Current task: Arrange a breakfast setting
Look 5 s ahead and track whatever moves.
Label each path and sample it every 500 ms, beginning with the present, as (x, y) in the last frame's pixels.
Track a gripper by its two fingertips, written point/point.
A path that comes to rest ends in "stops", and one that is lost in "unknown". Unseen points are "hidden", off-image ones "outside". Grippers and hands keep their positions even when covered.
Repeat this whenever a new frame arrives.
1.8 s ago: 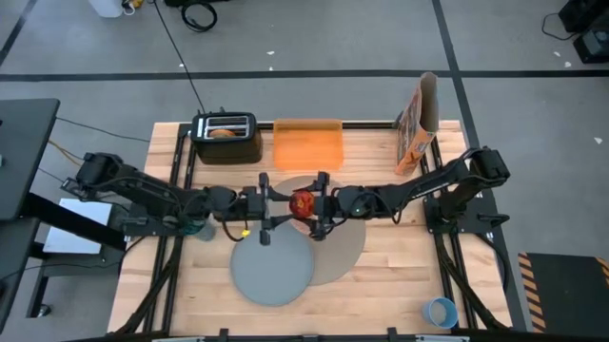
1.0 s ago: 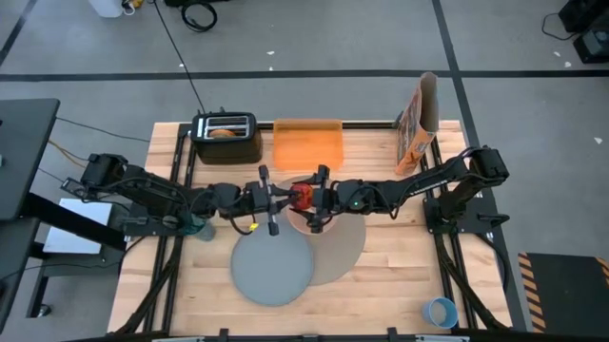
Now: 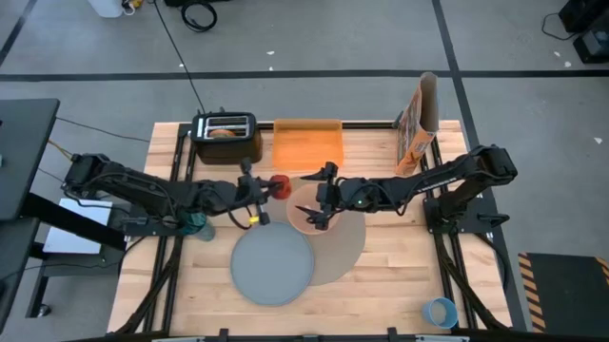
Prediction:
red apple: (280, 187) (272, 185) (267, 182) (275, 181) (276, 181) (277, 176) (277, 180) (275, 180) (273, 182) (273, 190) (272, 192)
robot's left gripper: (283, 183)/(283, 184) (270, 181)/(270, 182) (270, 177)/(271, 177) (278, 173)/(278, 173) (279, 175)/(280, 176) (281, 168)/(281, 169) (281, 173)/(281, 174) (276, 171)/(276, 172) (277, 177)/(277, 178) (276, 186)/(277, 186) (276, 187)/(276, 188)

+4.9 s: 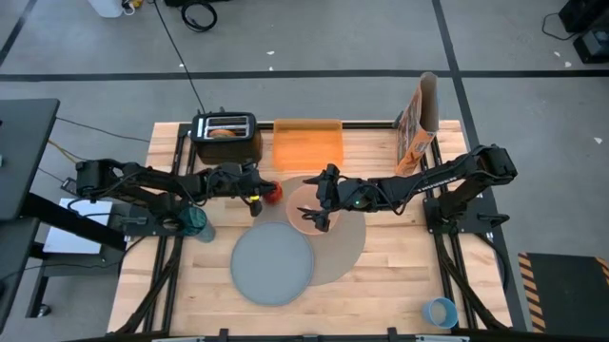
robot's left gripper: (276, 187)/(276, 187) (275, 187)/(276, 189) (275, 184)/(277, 190) (280, 180)/(281, 187) (271, 153)/(274, 160) (225, 125)/(229, 133) (221, 122)/(222, 129) (221, 127)/(221, 133) (218, 128)/(219, 133) (221, 124)/(222, 132) (229, 128)/(230, 136)
robot's right gripper: (297, 208)/(303, 183) (297, 208)/(303, 183) (297, 209)/(303, 183) (299, 215)/(304, 188) (302, 214)/(306, 187) (307, 225)/(309, 198) (307, 229)/(308, 202) (309, 229)/(310, 202) (310, 232)/(311, 205) stops

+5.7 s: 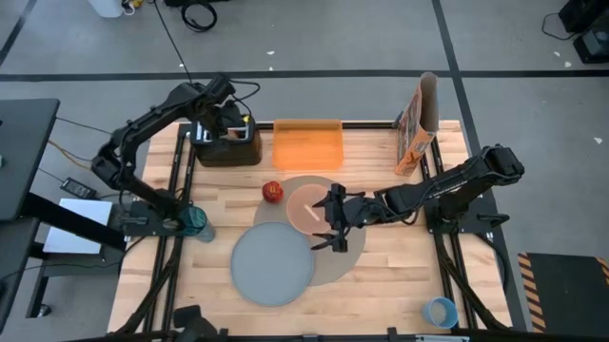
bagel half: (225, 137) (227, 151) (236, 175) (266, 232) (269, 255) (267, 269) stops
robot's left gripper: (225, 132)/(225, 134) (221, 112)/(221, 114) (242, 166)/(242, 168) (265, 223)/(265, 225) (270, 249)/(269, 251) (268, 257)/(267, 260) (266, 247)/(264, 254) (292, 254)/(287, 262) (306, 248)/(300, 258) (299, 260)/(293, 269) (294, 258)/(289, 267)
robot's right gripper: (313, 235)/(313, 208) (308, 229)/(310, 201) (304, 227)/(307, 199) (304, 230)/(307, 203) (304, 233)/(307, 205) (306, 237)/(306, 209) (312, 233)/(312, 204) (362, 176)/(379, 155) (397, 178)/(418, 170) (406, 155)/(428, 155) (407, 136)/(430, 139)

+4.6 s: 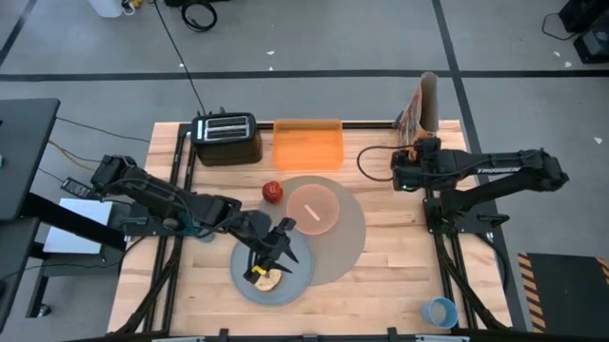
orange granola bag: (417, 124) (417, 123) (414, 118) (411, 113) (390, 137) (364, 169) (347, 187) (340, 184) (333, 181) (324, 175) (312, 162)
robot's left gripper: (298, 262)/(292, 271) (293, 253)/(288, 261) (300, 203)/(297, 212) (321, 179)/(320, 189) (321, 156)/(321, 166) (314, 160)/(314, 170) (316, 185)/(311, 206) (313, 182)/(306, 205) (310, 181)/(309, 183) (299, 167)/(299, 167) (272, 147)/(272, 147)
robot's right gripper: (404, 151)/(426, 151) (407, 134)/(429, 137) (415, 138)/(427, 139) (418, 129)/(420, 129) (395, 131)/(395, 131) (385, 167)/(385, 167) (376, 189)/(376, 189) (364, 190)/(364, 189) (356, 185)/(357, 182) (367, 190)/(372, 171) (361, 197)/(370, 175)

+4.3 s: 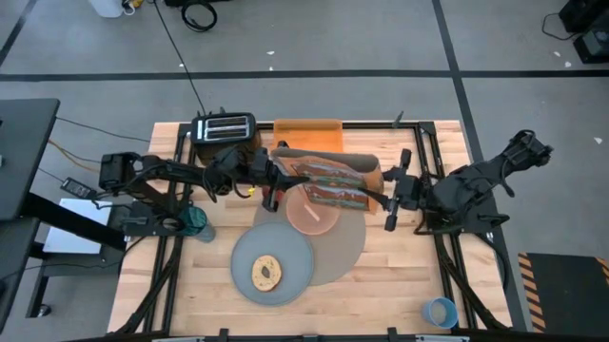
orange granola bag: (329, 180) (317, 167) (305, 155) (296, 145) (298, 146) (303, 148) (309, 144) (319, 145) (335, 152) (355, 170) (366, 182)
robot's left gripper: (308, 177)/(308, 177) (278, 151)/(278, 151) (268, 153)/(268, 153) (271, 153)/(271, 154) (272, 158)/(272, 159) (275, 157)/(275, 157) (286, 156)/(286, 156) (294, 162)/(293, 166) (300, 169)/(294, 186) (292, 196)/(291, 210) (275, 193)/(278, 205)
robot's right gripper: (359, 189)/(362, 177) (369, 198)/(375, 176) (354, 190)/(364, 162) (356, 187)/(361, 156) (357, 168)/(365, 140) (359, 177)/(361, 146) (353, 171)/(354, 147) (351, 170)/(353, 151) (383, 171)/(384, 154) (398, 184)/(397, 168) (396, 188)/(396, 172)

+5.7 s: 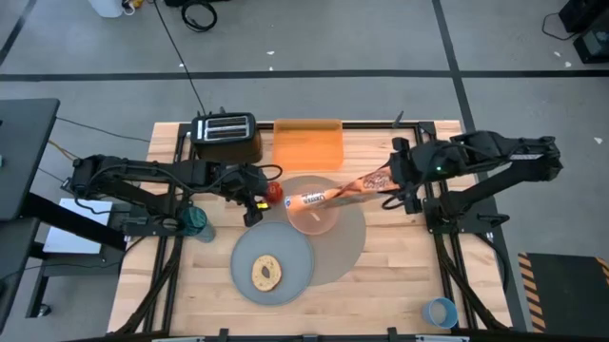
orange granola bag: (344, 192) (335, 193) (329, 194) (333, 199) (335, 198) (333, 190) (338, 199) (331, 192) (340, 202) (333, 200) (327, 197)
robot's right gripper: (377, 193)/(374, 175) (368, 193)/(363, 175) (362, 192)/(358, 174) (361, 195)/(356, 177) (372, 198)/(368, 179) (368, 191)/(365, 172) (375, 198)/(371, 179) (368, 194)/(364, 175) (377, 203)/(372, 185) (367, 202)/(362, 183) (358, 201)/(353, 183)

